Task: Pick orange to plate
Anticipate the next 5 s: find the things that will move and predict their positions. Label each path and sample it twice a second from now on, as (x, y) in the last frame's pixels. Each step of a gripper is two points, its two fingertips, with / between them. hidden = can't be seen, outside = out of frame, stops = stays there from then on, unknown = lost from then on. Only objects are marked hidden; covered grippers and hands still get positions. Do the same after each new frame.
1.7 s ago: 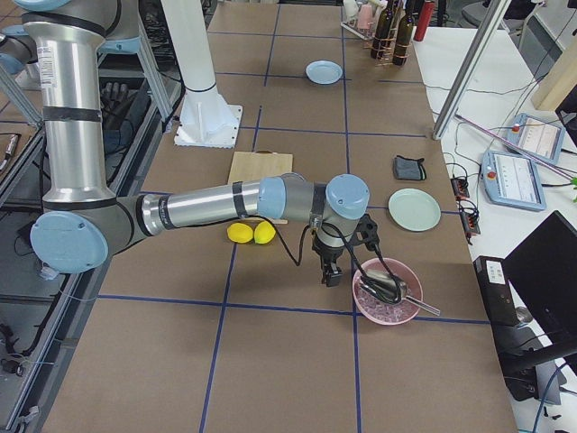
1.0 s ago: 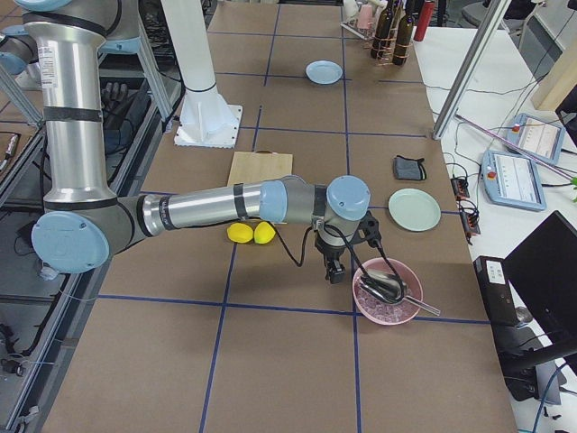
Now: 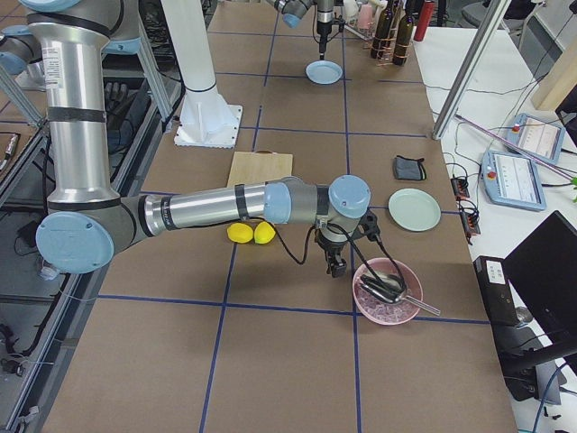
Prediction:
light blue plate: (324, 72) (324, 72) (326, 76) (328, 84) (321, 109) (315, 130) stops
robot's left gripper: (322, 51)/(321, 59) (323, 56)/(322, 63) (324, 63)/(324, 64) (326, 76)/(327, 77) (316, 107)/(317, 107) (312, 118)/(312, 118) (310, 111)/(311, 114) (311, 103)/(313, 108) stops
robot's right gripper: (318, 241)/(330, 270) (318, 241)/(329, 270) (317, 240)/(329, 269) (319, 233)/(331, 261) (322, 223)/(334, 250) (321, 211)/(331, 236) (325, 190)/(330, 214) (327, 187)/(329, 208) (327, 192)/(330, 212) stops

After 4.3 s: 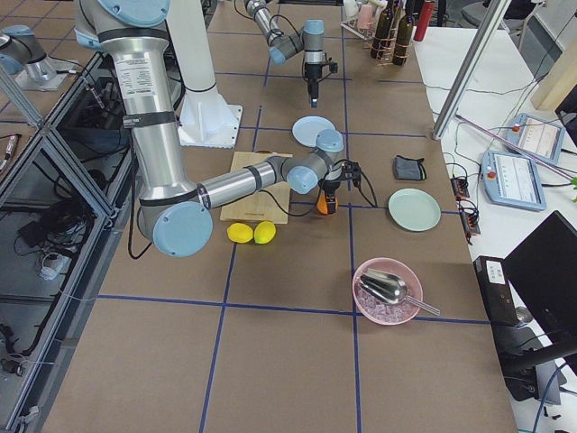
orange fruit: (326, 205) (326, 205) (325, 197) (322, 169) (319, 141) (317, 126) stops
robot's left gripper: (311, 102)/(313, 107) (311, 102)/(313, 107) (311, 102)/(313, 106) (311, 101)/(313, 105) (310, 87)/(311, 89) (315, 71)/(316, 71) (315, 69)/(317, 70) (315, 69)/(317, 70) (317, 64)/(315, 67) (330, 27)/(324, 31) outside
robot's right gripper: (327, 193)/(330, 212) (327, 194)/(330, 213) (326, 196)/(329, 216) (327, 192)/(330, 208) (326, 139)/(326, 155) (317, 118)/(314, 133) (317, 122)/(315, 136) (317, 113)/(314, 130) (324, 125)/(320, 146) (338, 189)/(341, 214) (338, 243)/(345, 274)

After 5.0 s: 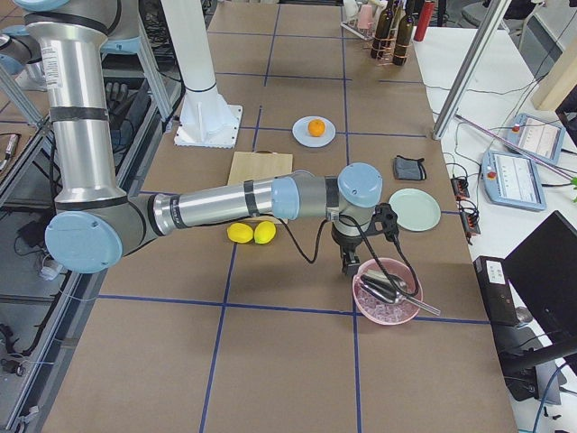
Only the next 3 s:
robot's right gripper: (338, 243)/(345, 274) (328, 255)/(335, 287) (316, 256)/(323, 288) (314, 263)/(321, 295) (319, 264)/(327, 294) (325, 259)/(332, 290) (325, 257)/(332, 288)

